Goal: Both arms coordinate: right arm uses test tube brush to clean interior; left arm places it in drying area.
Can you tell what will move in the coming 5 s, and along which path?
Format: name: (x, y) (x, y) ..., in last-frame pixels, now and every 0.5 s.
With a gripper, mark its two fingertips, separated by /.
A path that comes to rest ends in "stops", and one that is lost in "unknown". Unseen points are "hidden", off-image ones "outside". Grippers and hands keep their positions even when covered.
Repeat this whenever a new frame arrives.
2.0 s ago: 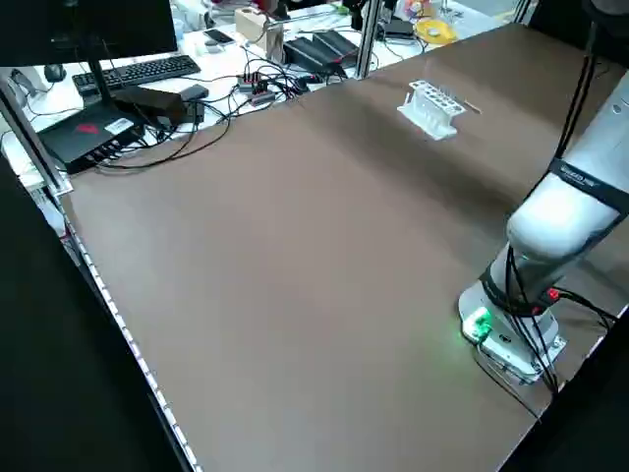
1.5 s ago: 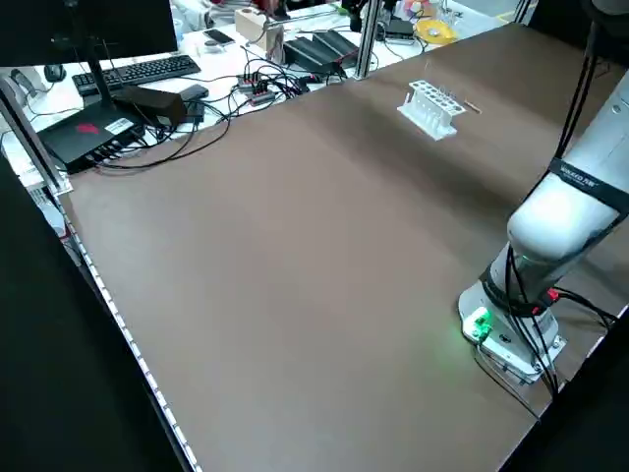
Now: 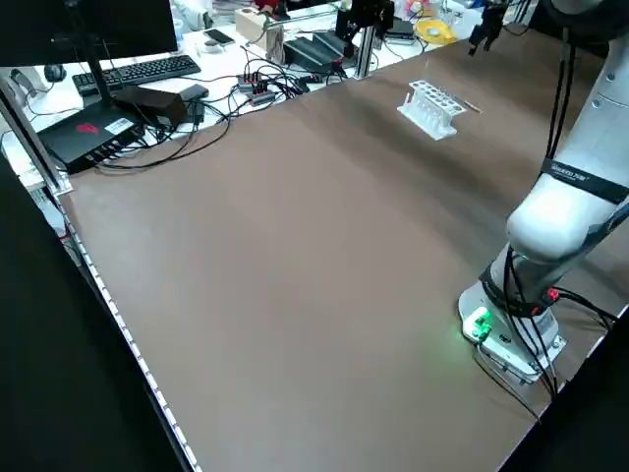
thin test tube brush: (462, 99) (462, 99) (462, 99) (463, 100) (464, 100) (465, 100) (466, 92) (467, 81) (469, 69) (474, 55) (476, 45)
left gripper: (347, 55)/(379, 46) (341, 63)/(374, 54) (341, 66)/(374, 56) (341, 67)/(374, 57) (340, 67)/(373, 58) (339, 68)/(373, 58) (335, 67)/(368, 57) (329, 66)/(361, 56) (322, 65)/(354, 54) (318, 50)/(349, 38) (315, 40)/(345, 29)
right gripper: (471, 55)/(486, 51) (459, 83)/(473, 79) (454, 97)/(466, 94) (454, 101)/(463, 98) (455, 100)/(462, 98) (456, 99)/(460, 97) (458, 91)/(461, 90) (460, 80)/(464, 79) (463, 69)/(466, 68) (470, 53)/(473, 52) (474, 40)/(477, 39)

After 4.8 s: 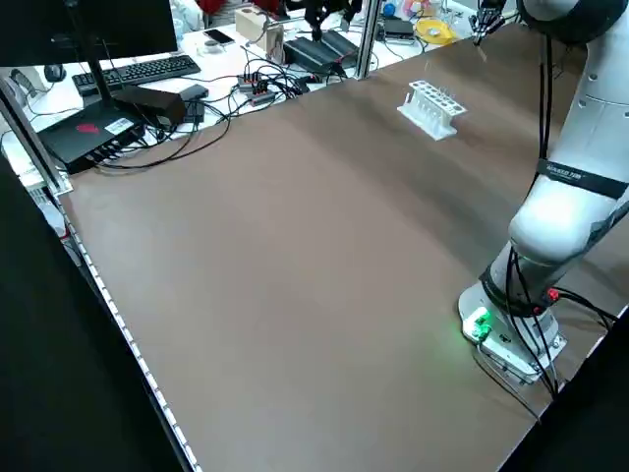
thin test tube brush: (478, 47) (474, 41) (464, 39) (453, 37) (443, 36) (440, 38) (439, 40) (438, 41) (437, 43) (436, 46) (434, 51)
right gripper: (475, 44)/(478, 43) (472, 34)/(475, 33) (465, 29)/(467, 29) (455, 25)/(458, 25) (446, 20)/(449, 22) (445, 22)/(448, 24) (444, 23)/(447, 25) (443, 25)/(446, 26) (441, 26)/(444, 28) (440, 30)/(443, 32) (439, 35)/(442, 37)

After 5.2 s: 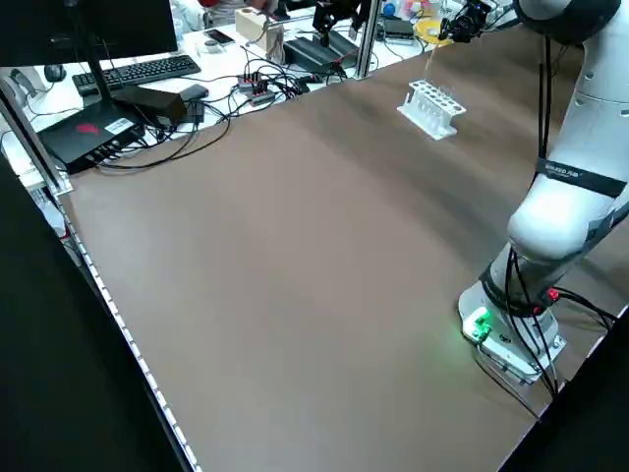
thin test tube brush: (433, 53) (433, 55) (433, 56) (434, 50) (439, 40) (444, 44) (449, 54) (459, 72) (468, 89) (465, 101) (462, 112)
left gripper: (325, 45)/(354, 36) (334, 43)/(365, 34) (343, 41)/(376, 32) (351, 39)/(384, 29) (365, 32)/(400, 23) (379, 36)/(409, 31) (394, 45)/(414, 43) (404, 54)/(425, 52) (415, 64)/(435, 61) (416, 68)/(435, 66) (418, 71)/(435, 70)
right gripper: (438, 37)/(441, 39) (437, 40)/(440, 42) (437, 41)/(440, 43) (439, 32)/(442, 34) (444, 24)/(447, 26) (446, 30)/(449, 32) (448, 42)/(451, 43) (458, 58)/(461, 59) (467, 73)/(470, 74) (465, 82)/(468, 82) (463, 90)/(467, 90)

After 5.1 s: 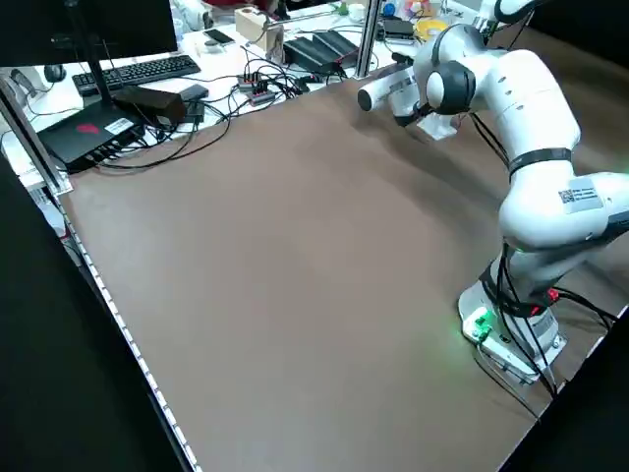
thin test tube brush: (462, 113) hidden hidden hidden hidden hidden hidden hidden hidden (457, 96) hidden
left gripper: (418, 72)/(435, 71) (419, 72)/(434, 71) (421, 72)/(432, 72) (422, 71)/(430, 71) (425, 66)/(430, 66) (429, 58)/(434, 58) (433, 50)/(438, 50) (434, 41)/(438, 41) (432, 33)/(437, 33) (431, 24)/(436, 24) (427, 27)/(432, 27)
right gripper: (463, 91)/(467, 91) (462, 81)/(471, 80) (462, 70)/(476, 68) outside outside outside outside outside outside outside outside

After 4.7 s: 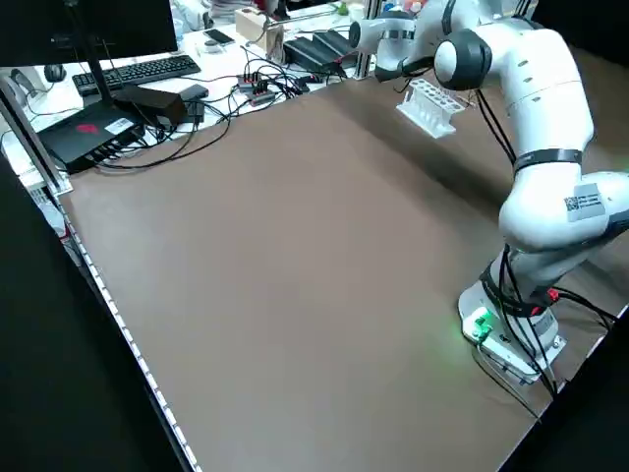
left gripper: (430, 22)/(435, 22) (426, 30)/(431, 30) (421, 38)/(426, 38) (417, 47)/(422, 47) (414, 57)/(419, 57) (413, 64)/(418, 64) (413, 66)/(418, 66) (413, 69)/(418, 69) (413, 71)/(418, 71) (412, 73)/(419, 74) (409, 75)/(425, 76)

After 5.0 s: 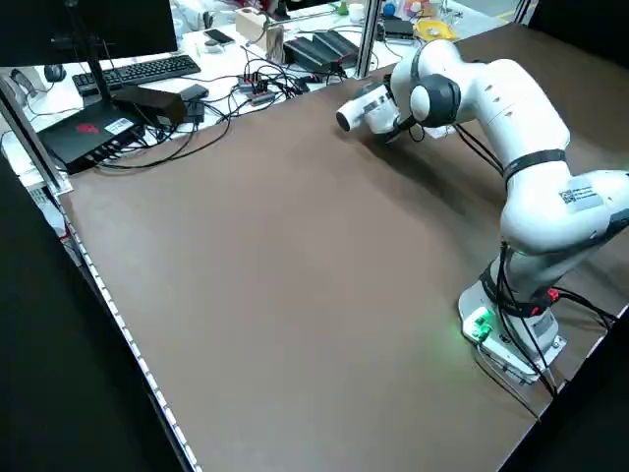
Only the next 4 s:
left gripper: (409, 75)/(425, 76) (403, 69)/(422, 70) (397, 64)/(419, 64) (392, 58)/(415, 58) (385, 47)/(408, 46) (379, 37)/(401, 35) outside outside outside

